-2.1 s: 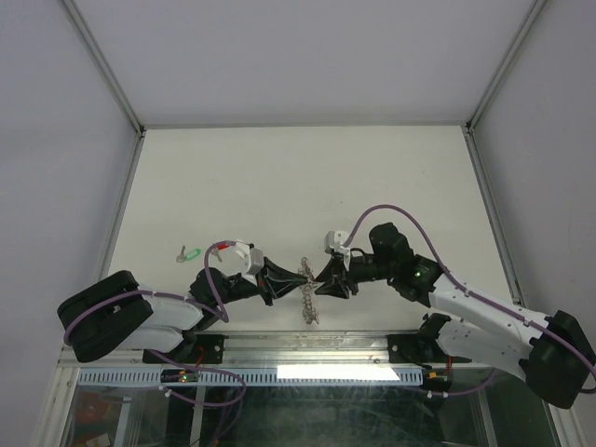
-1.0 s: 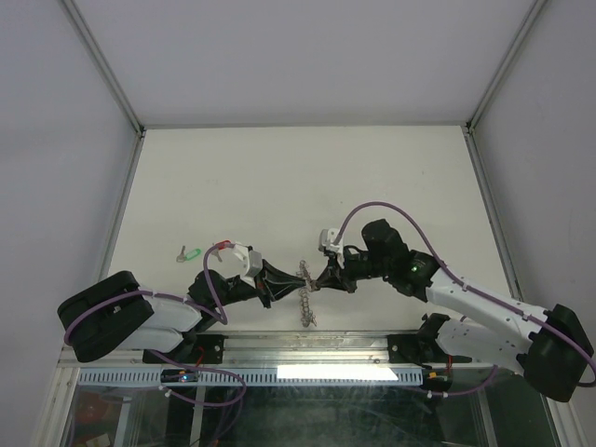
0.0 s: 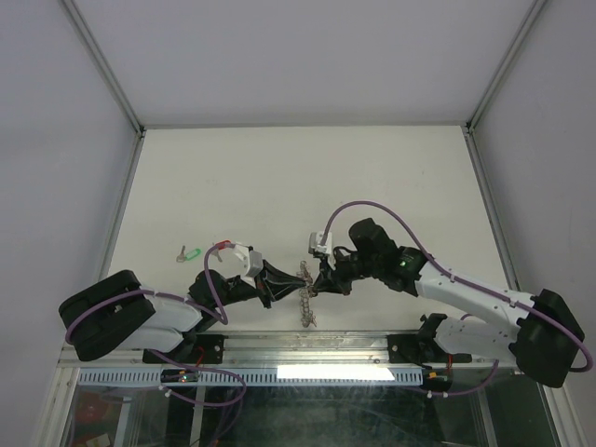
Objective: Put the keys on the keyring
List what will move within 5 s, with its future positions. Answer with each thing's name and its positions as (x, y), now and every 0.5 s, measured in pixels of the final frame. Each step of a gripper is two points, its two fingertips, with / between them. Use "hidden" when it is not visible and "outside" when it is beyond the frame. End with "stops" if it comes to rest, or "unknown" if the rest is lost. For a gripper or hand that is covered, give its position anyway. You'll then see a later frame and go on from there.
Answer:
large metal keyring with small rings and tagged keys: (305, 293) (301, 295) (297, 295) (295, 295) (294, 295) (298, 296) (322, 287) (326, 284) (325, 284) (319, 283) (318, 279)
robot's left gripper: (305, 281)/(306, 282) (306, 282)/(306, 283) (306, 283)/(306, 284) (306, 283)/(306, 284) (306, 283)/(306, 284) (307, 281)/(308, 285) (309, 270)/(311, 280) (311, 271)/(313, 280) (319, 264)/(320, 274) (319, 268)/(320, 277) (320, 272)/(321, 276)
robot's right gripper: (312, 289)/(312, 289) (309, 291)/(309, 291) (311, 287)/(311, 282) (311, 285)/(311, 280) (309, 288)/(309, 285) (311, 286)/(311, 286) (325, 273)/(325, 273) (329, 273)/(329, 273) (325, 270)/(325, 270) stops

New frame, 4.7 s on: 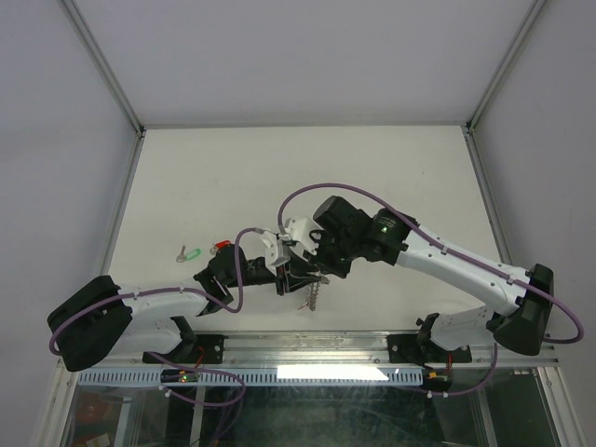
large metal keyring with small rings and tagged keys: (316, 282) (319, 276) (322, 281) (310, 293) (307, 293) (307, 287) (312, 280) stops
robot's left gripper: (320, 270)/(321, 277) (321, 273)/(321, 274) (321, 275)/(321, 276) (316, 276)/(317, 277) (312, 275)/(312, 276) (305, 267)/(305, 268) (315, 265)/(315, 266) (316, 261)/(316, 262) (317, 262)/(317, 263) stops
robot's right gripper: (322, 271)/(322, 271) (322, 272)/(322, 272) (322, 276)/(322, 272) (330, 257)/(334, 252) (323, 278)/(326, 273) (320, 270)/(323, 263) (322, 268)/(324, 262) (323, 271)/(324, 265) (320, 274)/(322, 268) stops

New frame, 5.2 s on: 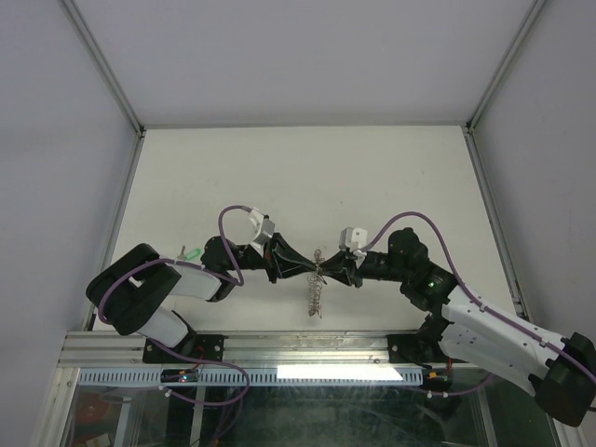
large metal keyring with small rings and tagged keys: (316, 282) (320, 282) (326, 278) (334, 271) (337, 271) (335, 274) (334, 274) (330, 273) (327, 276) stops
robot's left gripper: (316, 266)/(316, 267) (316, 266)/(316, 269) (313, 250)/(314, 261) (319, 258)/(320, 268) (318, 253)/(320, 263) (320, 257)/(322, 266) (324, 253)/(325, 262) (323, 257)/(325, 266) (324, 258)/(326, 266) (327, 258)/(328, 266) (329, 262)/(329, 268)
robot's right gripper: (318, 271)/(319, 266) (318, 269)/(318, 269) (332, 266)/(332, 266) (338, 256)/(338, 256) (346, 255)/(346, 255) (342, 261)/(342, 261) (340, 263)/(340, 263) (334, 263)/(334, 263) stops

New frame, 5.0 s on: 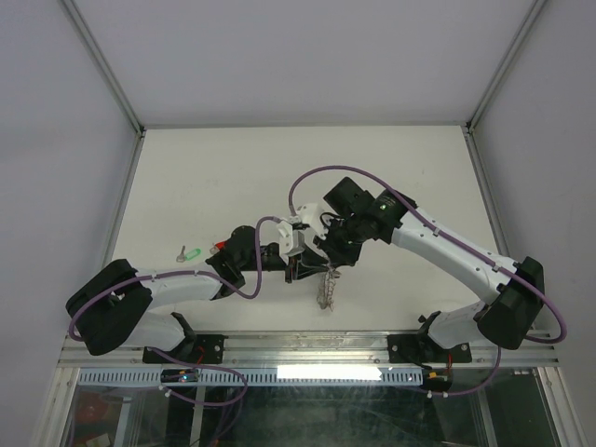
robot's right gripper: (333, 264)/(333, 264) (333, 264)/(333, 264) (329, 264)/(329, 264) (329, 264)/(329, 264) (329, 264)/(329, 264) (331, 256)/(335, 248) (331, 260)/(340, 254) (334, 263)/(340, 262) (329, 264)/(336, 263) stops

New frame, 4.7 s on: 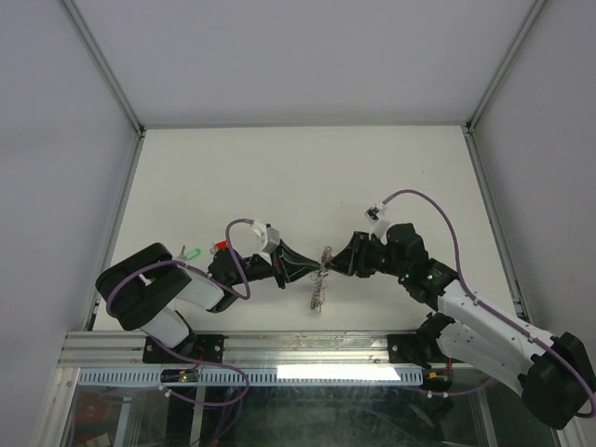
robot's right gripper: (326, 264)/(333, 264) (325, 265)/(332, 265) (324, 263)/(331, 263) (319, 275)/(328, 275) (328, 273)/(338, 273) (329, 265)/(334, 261) (329, 274)/(331, 266) (329, 282)/(329, 273) (325, 280)/(325, 273) (324, 278)/(324, 277) (328, 272)/(328, 272)

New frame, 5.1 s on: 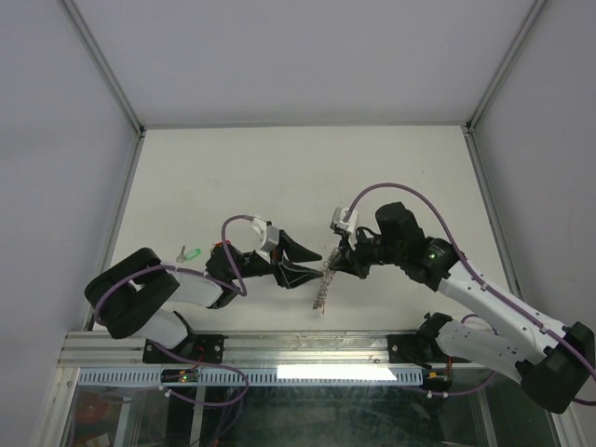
large metal keyring with small rings and tagged keys: (326, 278) (321, 253) (320, 250) (319, 250) (318, 249) (316, 247) stops
robot's left gripper: (322, 258)/(323, 272) (318, 238)/(326, 261) (323, 239)/(331, 253) (324, 244)/(326, 246) (323, 241)/(325, 244) (321, 241)/(322, 243) (320, 240)/(321, 242) (320, 239)/(321, 241) (320, 241)/(321, 243) stops
robot's right gripper: (329, 265)/(329, 265) (327, 244)/(327, 244) (327, 240)/(327, 240) (327, 240)/(327, 240) (329, 240)/(329, 240) (328, 238)/(328, 238) (322, 237)/(322, 237) (323, 233)/(323, 233) (323, 234)/(323, 234) (320, 238)/(320, 238) (324, 241)/(324, 241)

